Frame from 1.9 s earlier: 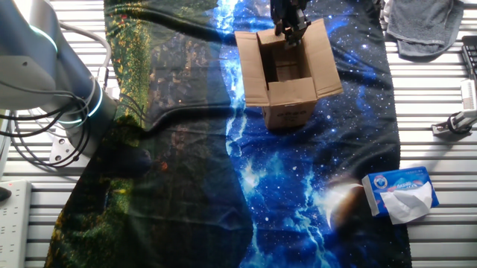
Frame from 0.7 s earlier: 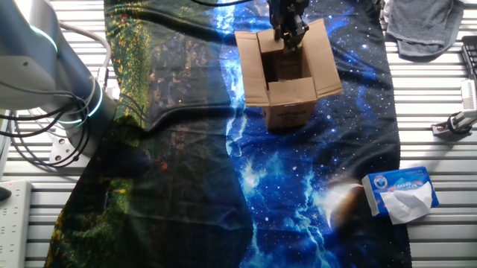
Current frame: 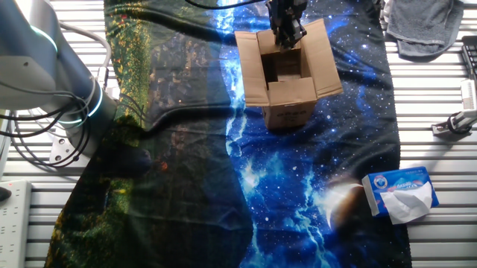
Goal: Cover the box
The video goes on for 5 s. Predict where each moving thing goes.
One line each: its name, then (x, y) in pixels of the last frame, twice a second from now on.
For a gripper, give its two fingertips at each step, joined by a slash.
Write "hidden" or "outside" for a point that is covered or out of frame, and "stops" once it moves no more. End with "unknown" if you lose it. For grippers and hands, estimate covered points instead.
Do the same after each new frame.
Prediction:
gripper: (279, 46)/(283, 51) (279, 45)/(283, 51) (277, 44)/(280, 49) (275, 41)/(278, 47) (275, 41)/(278, 46) (278, 41)/(282, 47) (272, 43)/(275, 49) (255, 44)/(259, 50) (244, 47)/(247, 53) stops

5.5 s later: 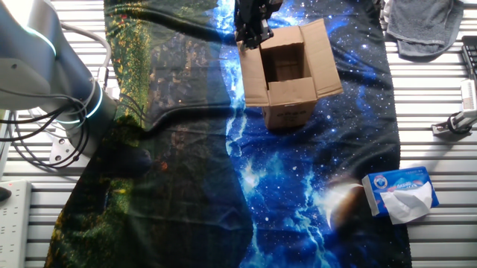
gripper: (240, 44)/(243, 50) (239, 44)/(242, 50) (234, 43)/(237, 49) (233, 43)/(236, 50) (233, 43)/(236, 50) (233, 44)/(236, 49) (228, 43)/(228, 43) (227, 44)/(227, 44) (232, 47)/(232, 47) (236, 46)/(236, 46) (236, 46)/(236, 46)

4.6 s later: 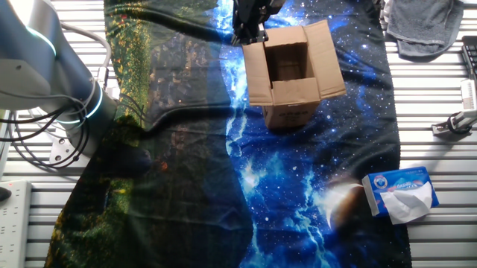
gripper: (236, 47)/(236, 47) (235, 44)/(236, 47) (234, 41)/(237, 47) (234, 39)/(236, 46) (237, 38)/(240, 45) (240, 36)/(243, 42) stops

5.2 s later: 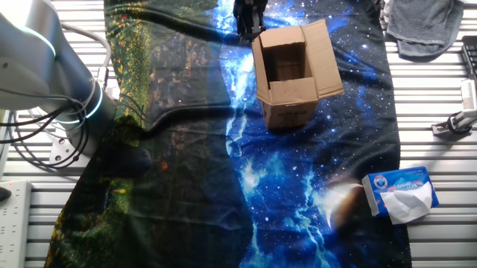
gripper: (241, 36)/(243, 43) (242, 36)/(244, 43) (243, 48)/(245, 55) (251, 47)/(254, 54) (255, 46)/(258, 53) (260, 45)/(263, 52) (264, 47)/(267, 54) (267, 49)/(270, 56) (271, 52)/(273, 59) (273, 57)/(276, 64) (274, 60)/(277, 67)

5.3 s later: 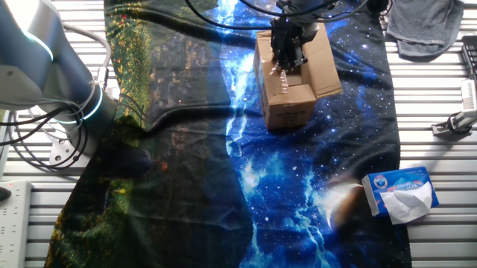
gripper: (276, 62)/(279, 69) (276, 64)/(279, 70) (275, 61)/(278, 68) (273, 56)/(276, 63) (271, 56)/(274, 63) (267, 63)/(270, 70) (266, 66)/(270, 73) (267, 67)/(270, 74) (268, 68)/(271, 75) (269, 68)/(272, 75) (273, 61)/(277, 68)

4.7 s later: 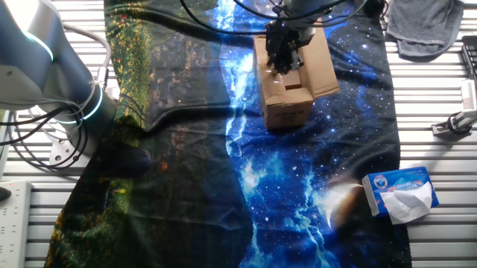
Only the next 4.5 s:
gripper: (271, 66)/(274, 72) (276, 57)/(279, 64) (280, 51)/(284, 58) (301, 39)/(304, 46) (312, 34)/(315, 40) (312, 33)/(315, 40) (313, 34)/(315, 38) (314, 36)/(314, 36) (313, 37)/(313, 37) (328, 33)/(328, 33)

